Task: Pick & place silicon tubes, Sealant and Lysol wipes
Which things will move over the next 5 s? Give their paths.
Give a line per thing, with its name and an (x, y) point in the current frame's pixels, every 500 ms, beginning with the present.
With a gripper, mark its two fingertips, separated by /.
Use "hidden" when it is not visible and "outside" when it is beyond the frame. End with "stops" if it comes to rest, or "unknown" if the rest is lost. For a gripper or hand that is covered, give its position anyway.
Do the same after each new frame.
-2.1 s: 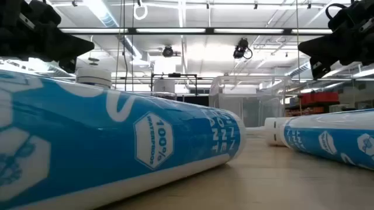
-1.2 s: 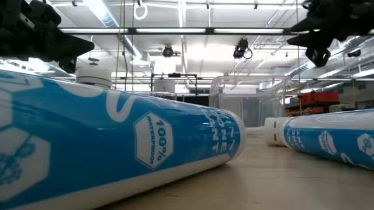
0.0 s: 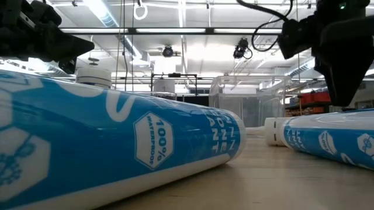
orange and white sealant tube: (324, 134) (324, 134) (323, 134) (313, 112) (296, 86) (253, 47) (216, 15) (212, 13) (205, 23) stops
blue and white silicone tube: (334, 137) (332, 138) (328, 138) (324, 141) (320, 143) (318, 145) (316, 145) (317, 145) (319, 144) (320, 142) (321, 141)
robot's left gripper: (94, 49)/(93, 49) (94, 49)/(93, 49) (94, 45)/(94, 44) (94, 43)/(94, 42) (94, 32)/(83, 19) (92, 13)/outside outside outside outside outside outside
robot's right gripper: (344, 109)/(337, 107) (352, 151)/(342, 142) (348, 155)/(342, 150) (317, 135)/(315, 134) (283, 97)/(283, 101) (230, 40)/(232, 50) (199, 4)/(202, 16) (196, 3)/(197, 15) (192, 21)/(195, 31) stops

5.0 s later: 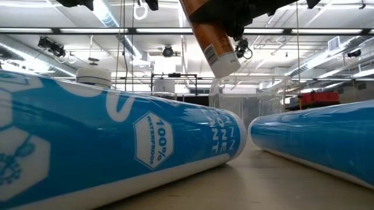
orange and white sealant tube: (204, 24) (198, 21) (175, 21) (161, 46) (155, 72) (160, 85) (164, 98) stops
robot's left gripper: outside outside outside outside (160, 25)/(161, 25) (168, 52)/(169, 52) (170, 56)/(171, 55) (169, 60)/(170, 59) (168, 61)/(170, 60) (163, 54)/(167, 51) (146, 44)/(150, 34)
robot's right gripper: (190, 21)/(193, 31) (185, 17)/(192, 32) (190, 13)/(197, 26) (192, 8)/(199, 21) (192, 7)/(198, 20) (192, 7)/(198, 20) (192, 6)/(199, 20) (193, 7)/(199, 20) (193, 8)/(199, 22) (194, 11)/(200, 25) (198, 16)/(202, 28)

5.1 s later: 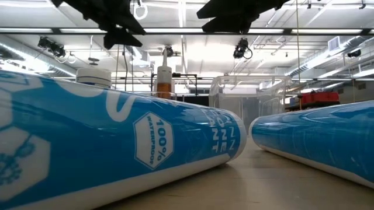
blue and white silicone tube: (108, 142) (108, 142) (108, 142) (108, 142) (108, 142) (109, 142) (108, 142) (110, 142) (114, 141) stops
robot's left gripper: (143, 45)/(146, 33) (103, 59)/(108, 38) (51, 71)/(60, 39) (34, 28)/outside outside outside outside outside outside outside (21, 155)/(5, 163)
robot's right gripper: (198, 16)/(203, 29) (204, 30)/(207, 40) (211, 45)/(214, 51) (212, 46)/(215, 52) (213, 49)/(217, 54) (217, 54)/(220, 59) (218, 56)/(221, 60) (219, 57)/(222, 61) (220, 58)/(223, 62) (220, 59)/(223, 63) (215, 55)/(220, 61)

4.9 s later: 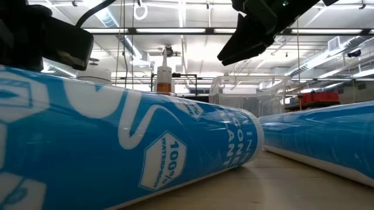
orange and white sealant tube: hidden (116, 85) (128, 38) (145, 0) (154, 0) (163, 0) (167, 0) (177, 0) hidden hidden hidden
blue and white silicone tube: (116, 141) (116, 141) (114, 142) (115, 142) (115, 142) (115, 142) (115, 142) (115, 142) (118, 142) (121, 142) (124, 142)
blue and white silicone tube: (323, 140) (323, 140) (323, 140) (323, 140) (323, 140) (323, 140) (323, 140) (323, 140) (329, 139) (340, 138) (346, 137)
robot's left gripper: (14, 157)/outside (75, 115)/(76, 115) (118, 62)/(125, 53) (160, 3)/outside outside (181, 2)/outside outside (186, 1)/outside (152, 18)/(158, 3) (121, 32)/(125, 22) (125, 33)/(130, 25)
robot's right gripper: (218, 59)/(222, 64) (209, 46)/(215, 53) outside outside outside outside outside outside outside outside (217, 9)/(217, 31)

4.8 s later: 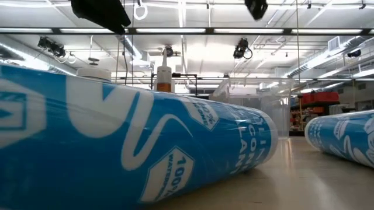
orange and white sealant tube: hidden hidden hidden hidden hidden hidden hidden (180, 76) (191, 25) hidden hidden
robot's left gripper: (125, 33)/(130, 24) (127, 35)/(132, 27) (150, 64)/(164, 51) (157, 101)/(180, 92) (154, 134)/(181, 129) (153, 146)/(170, 144) (153, 135)/(168, 129) (162, 106)/(177, 99) (185, 42)/(199, 28) outside outside
robot's right gripper: outside (203, 37)/(214, 67) (225, 61)/(236, 76) (254, 69)/(262, 74) (256, 66)/(264, 70) (255, 65)/(263, 69) (255, 64)/(262, 67) outside/(263, 14) outside outside outside

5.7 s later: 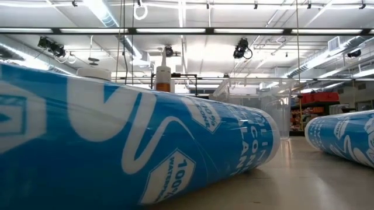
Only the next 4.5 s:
orange and white sealant tube: hidden hidden hidden (209, 15) (199, 26) (182, 46) (165, 65) (158, 90) (158, 95) (159, 96)
robot's left gripper: outside outside outside (174, 13)/(188, 6) (149, 5)/outside outside outside outside stops
robot's right gripper: outside outside outside outside outside outside (162, 21)/(162, 22) (154, 45)/(155, 46) (155, 51)/(155, 52) (155, 52)/(157, 54)

